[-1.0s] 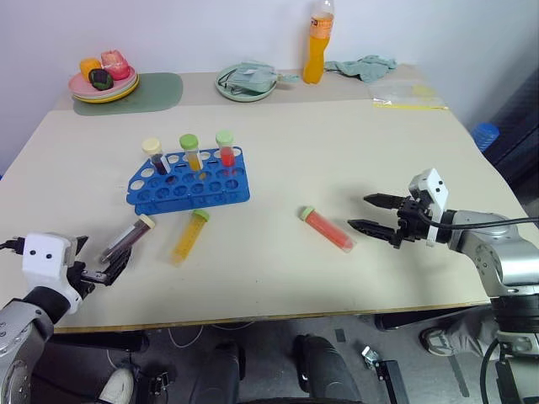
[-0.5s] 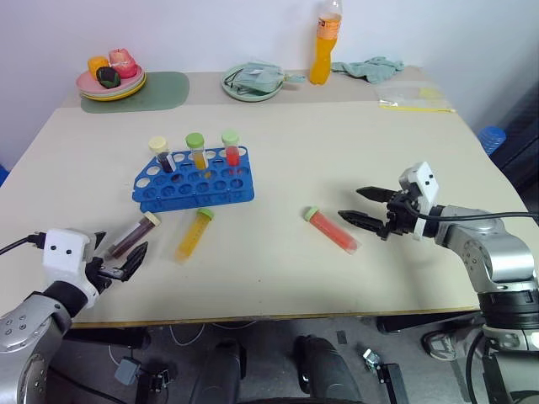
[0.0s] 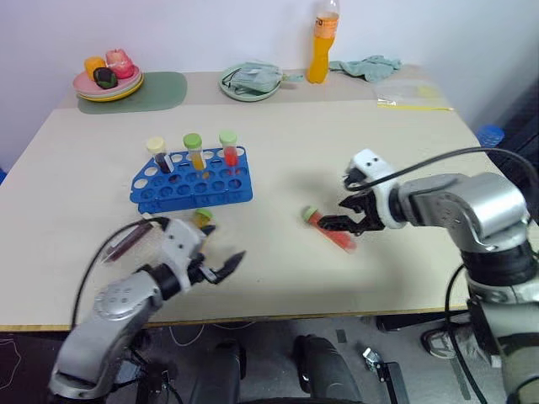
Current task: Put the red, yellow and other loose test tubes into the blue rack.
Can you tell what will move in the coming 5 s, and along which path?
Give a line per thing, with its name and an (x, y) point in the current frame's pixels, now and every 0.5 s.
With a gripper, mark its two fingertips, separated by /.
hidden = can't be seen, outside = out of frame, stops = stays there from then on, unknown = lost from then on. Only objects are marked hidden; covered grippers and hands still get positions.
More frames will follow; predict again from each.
red test tube with pale green cap: (329, 230) (294, 207) (249, 179) (223, 154) (221, 160) (223, 164) (226, 175) (221, 176) (227, 174) stops
yellow test tube with green cap: (191, 237) (191, 237) (191, 237) (190, 237) (188, 237) (188, 237) (187, 238) (182, 240) (184, 235) (157, 196) (189, 169)
dark brown test tube with cream cap: (131, 237) (130, 237) (128, 237) (128, 238) (124, 240) (124, 240) (123, 241) (117, 244) (124, 240) (124, 240) (128, 237)
left gripper: (216, 226)/(246, 251) (226, 236)/(255, 260) (215, 238)/(245, 259) (187, 221)/(222, 237) (185, 215)/(221, 231) (184, 212)/(221, 226) (169, 218)/(207, 226) (162, 226)/(197, 238) (177, 228)/(195, 233) (152, 190)/(168, 196) (180, 164)/(198, 167)
right gripper: (318, 223)/(339, 205) (280, 205)/(298, 188) (237, 179)/(253, 165) (210, 147)/(229, 140) (210, 155)/(227, 147) (209, 154)/(228, 143) (206, 161)/(235, 135) (232, 220)/(245, 178) (225, 230)/(239, 189) (235, 232)/(250, 194) (233, 229)/(251, 194)

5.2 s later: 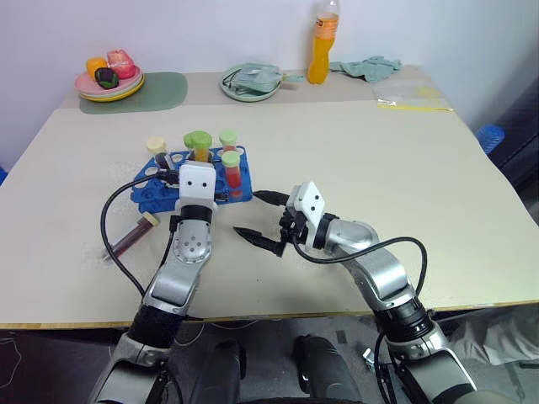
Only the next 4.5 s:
yellow test tube with green cap: (201, 158) (200, 165) (195, 172) (192, 179) (189, 180) (189, 179) (192, 178) stops
dark brown test tube with cream cap: (130, 237) (130, 237) (130, 237) (127, 238) (123, 241) (122, 240) (128, 208) (145, 164) (158, 169) (157, 181)
left gripper: (192, 154)/(211, 155) (185, 158)/(211, 159) (176, 162)/(211, 162) (118, 166)/(164, 173) (91, 207)/(133, 224) (115, 228)/(142, 243) (125, 198)/(139, 206) (135, 157)/(151, 156) (144, 159)/(169, 159) (117, 161)/(160, 154)

